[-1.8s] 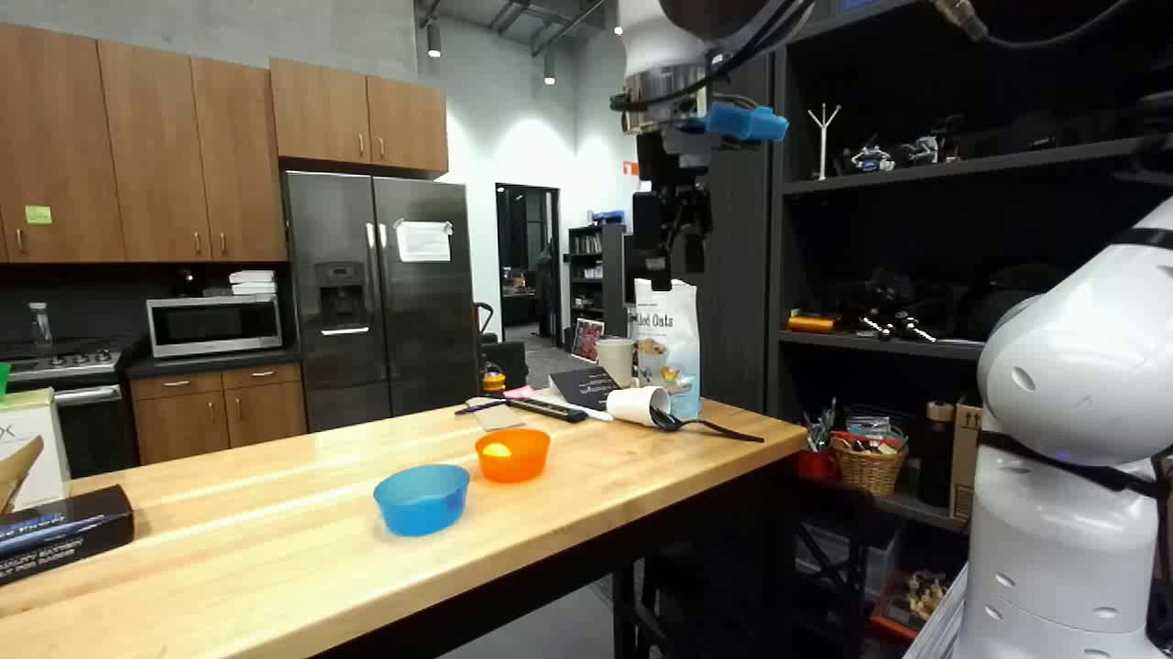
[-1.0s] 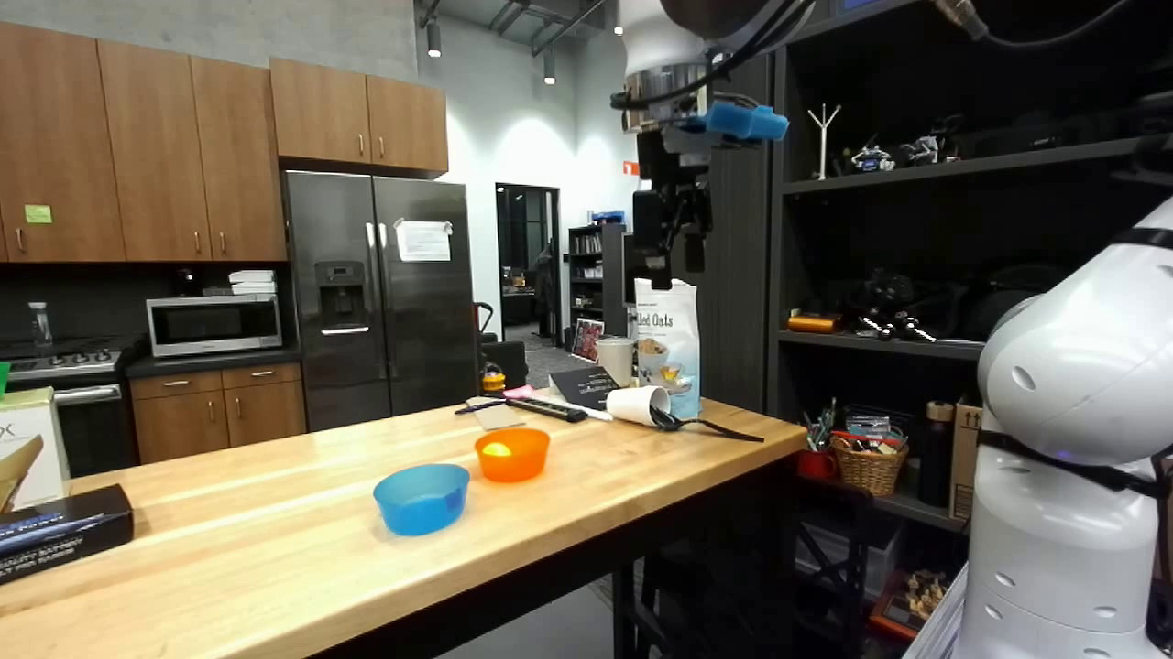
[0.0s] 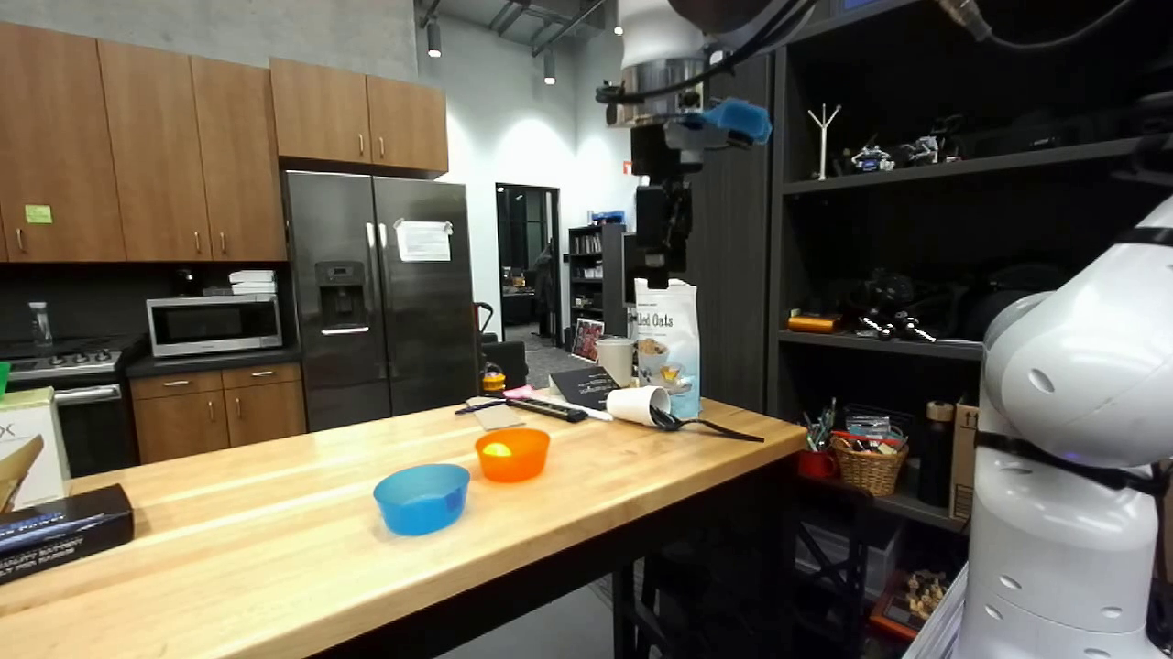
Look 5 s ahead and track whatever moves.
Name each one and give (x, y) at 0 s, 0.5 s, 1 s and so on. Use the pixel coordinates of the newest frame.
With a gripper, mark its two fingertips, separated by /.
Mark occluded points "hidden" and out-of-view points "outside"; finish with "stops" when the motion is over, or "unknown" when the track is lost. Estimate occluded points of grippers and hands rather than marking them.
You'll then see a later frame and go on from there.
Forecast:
gripper: (675, 277)/(659, 293) (657, 287)/(670, 299) (671, 347)/(699, 359) (639, 361)/(674, 374) (611, 371)/(650, 384) (598, 372)/(637, 387) (561, 393)/(607, 407) (552, 379)/(596, 390) (533, 400)/(578, 409) (544, 415)/(592, 416) (545, 429)/(592, 429)

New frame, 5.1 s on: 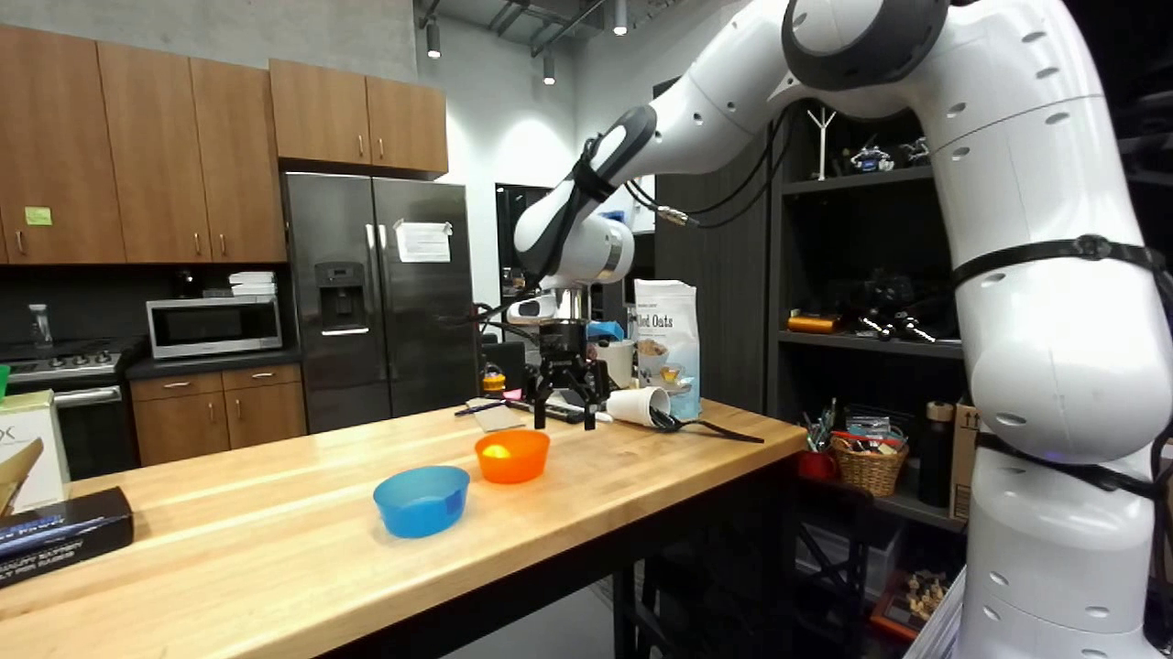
orange bowl: (511, 454) (511, 454) (520, 456) (520, 451) (517, 436) (474, 460) (432, 484) (360, 528) (404, 490) (483, 408) (544, 328)
yellow toy: (497, 452) (497, 452) (504, 454) (506, 448) (504, 434) (461, 456) (417, 479) (345, 520) (390, 487) (471, 409) (531, 331)
blue bowl: (422, 500) (422, 500) (422, 500) (422, 500) (422, 500) (414, 502) (406, 504) (360, 532) (404, 507) (462, 468) (473, 459)
gripper: (544, 431)/(590, 432) (531, 450)/(578, 451) (550, 466)/(573, 467) (552, 447)/(555, 447) (548, 429)/(550, 429) (530, 415)/(532, 415) (494, 435)/(496, 435) (408, 520)/(410, 519) (438, 479)/(440, 479) (516, 400)/(518, 400) (572, 318)/(573, 318)

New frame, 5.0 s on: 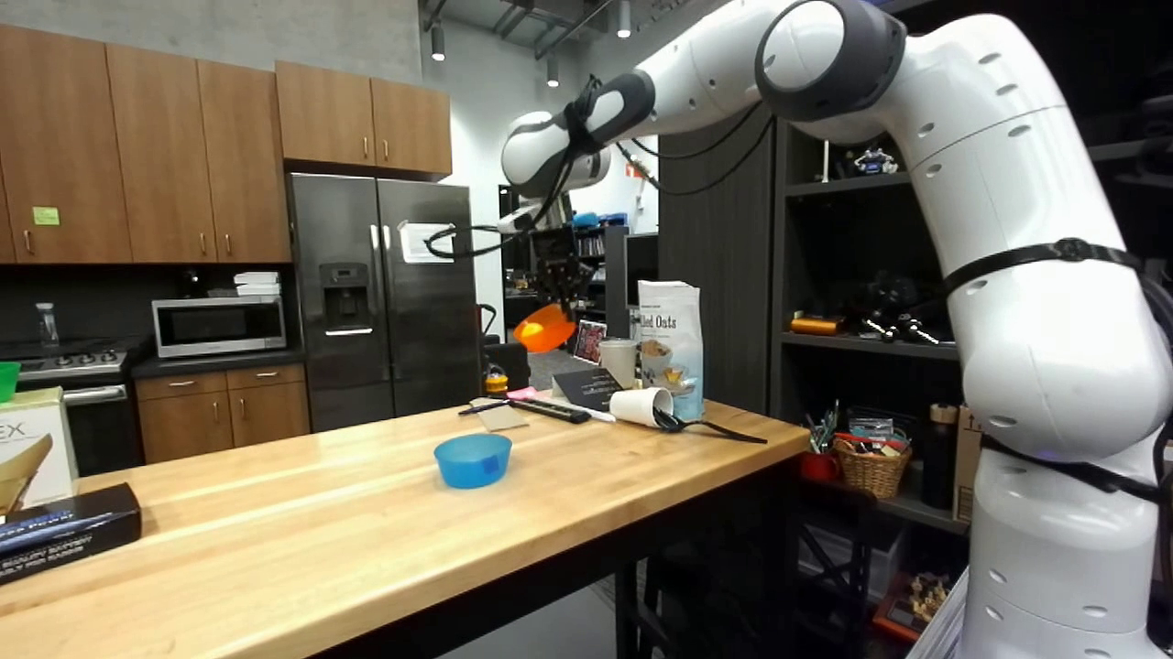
orange bowl: (544, 328) (607, 296) (657, 283) (671, 288) (670, 289) (668, 289) (667, 288) (637, 298) (614, 312) (593, 327) (573, 342)
gripper: (572, 318)/(573, 318) (638, 279)/(640, 278) (686, 269)/(688, 268) (697, 277)/(699, 277) (696, 282)/(698, 282) (694, 283)/(695, 283) (693, 283)/(695, 283) (670, 292)/(671, 292) (618, 310)/(620, 310) (598, 330)/(599, 330) (596, 336)/(598, 336)

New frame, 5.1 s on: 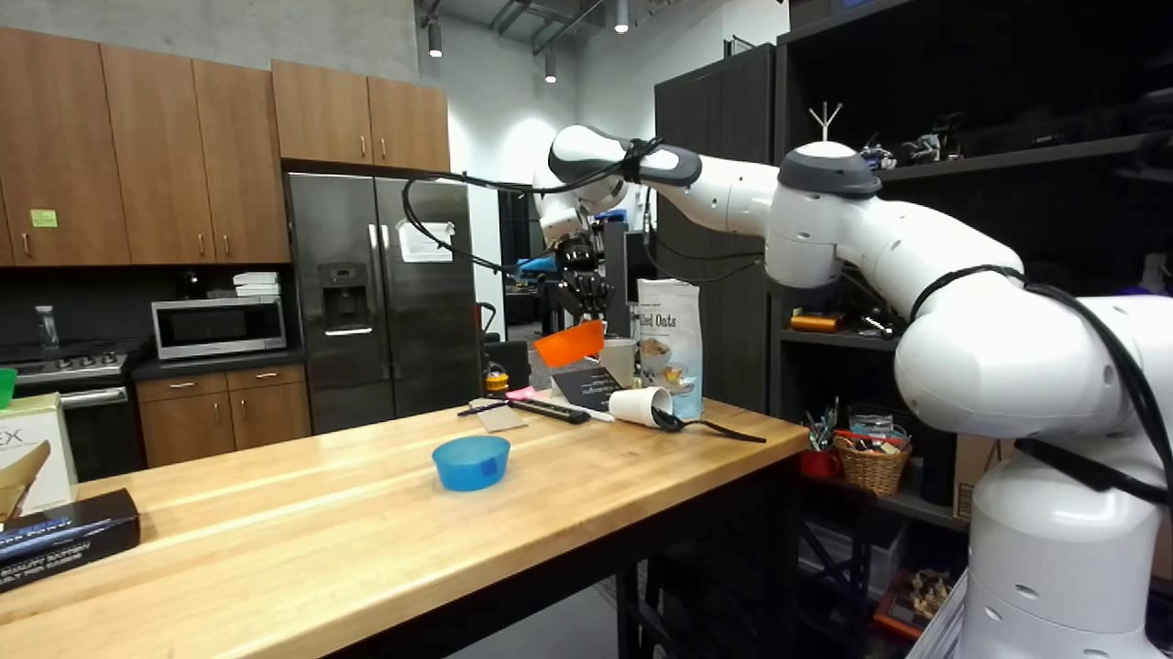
orange bowl: (570, 344) (555, 357) (549, 354) (557, 349) (559, 369) (561, 388) (559, 406) (547, 420) (537, 405) (516, 391) (501, 410)
yellow toy: hidden hidden (535, 353) (543, 349) (545, 374) (548, 398) (546, 419) (532, 433) (524, 416) (504, 404) (492, 427)
gripper: (596, 336)/(598, 336) (577, 347)/(579, 347) (574, 342)/(575, 341) (575, 338)/(576, 338) (573, 355)/(574, 355) (575, 374)/(575, 373) (573, 383)/(574, 382) (561, 398)/(562, 397) (555, 381)/(556, 379) (535, 365)/(536, 364) (511, 389)/(512, 388)

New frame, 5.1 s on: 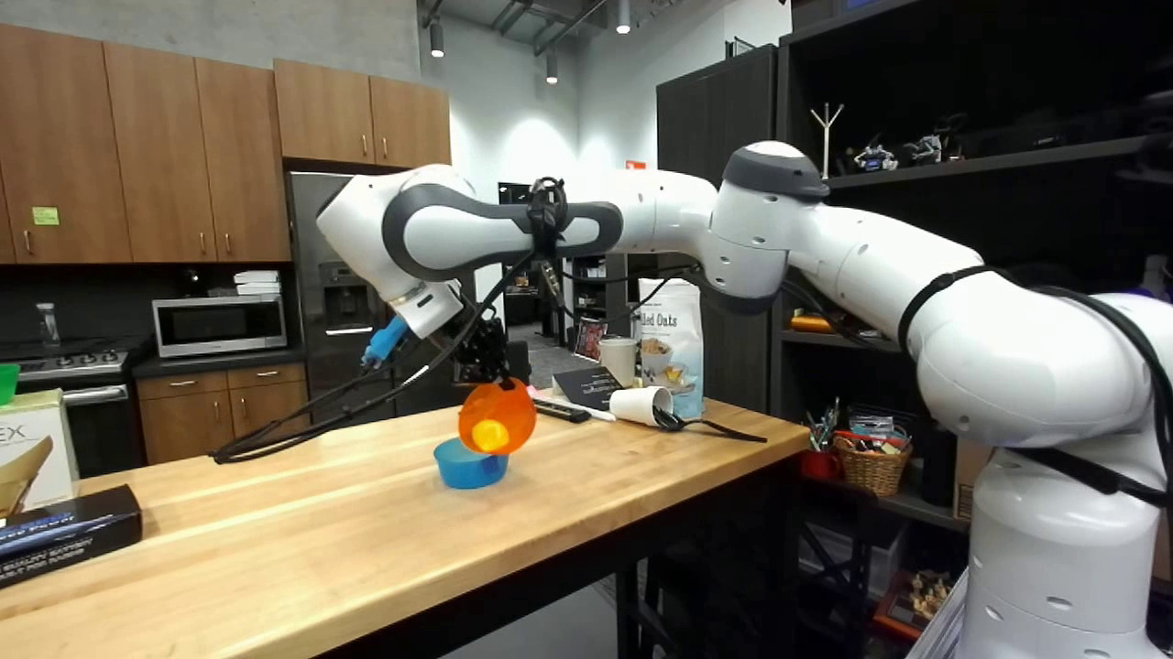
orange bowl: (497, 416) (494, 413) (492, 411) (489, 408) (484, 410) (479, 412) (474, 415) (472, 424) (470, 433) (466, 436) (461, 436)
yellow toy: (489, 434) (489, 432) (488, 430) (487, 429) (477, 434) (467, 440) (458, 445) stops
gripper: (512, 388)/(513, 386) (510, 381)/(510, 380) (503, 373)/(503, 371) (501, 379)/(502, 377) (478, 380)/(478, 378) (443, 381)/(443, 379) (480, 375)/(480, 373) (483, 374)/(483, 372) (473, 401)/(474, 399) stops

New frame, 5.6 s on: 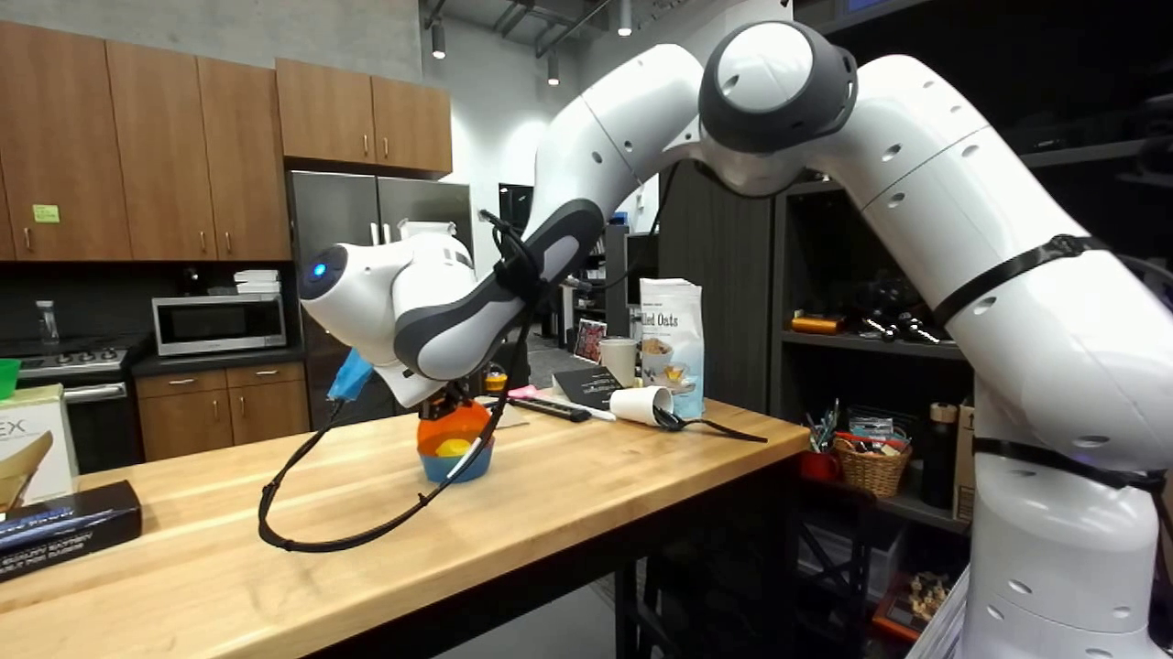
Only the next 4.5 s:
orange bowl: (455, 436) (436, 439) (417, 443) (411, 451) (400, 433) (388, 391) (395, 402) (403, 418) (388, 412) (365, 395)
yellow toy: (455, 450) (433, 455) (412, 461) (404, 472) (393, 453) (380, 408) (393, 420) (407, 436) (396, 432) (374, 417)
blue bowl: (456, 458) (437, 463) (419, 468) (413, 479) stops
gripper: (466, 404)/(467, 403) (453, 404)/(453, 403) (438, 417)/(439, 416) (438, 431)/(440, 430) (432, 411)/(434, 410) (419, 372)/(421, 371) (436, 369)/(437, 367) (433, 395)/(434, 394) (390, 376)/(390, 374) (380, 352)/(380, 350)

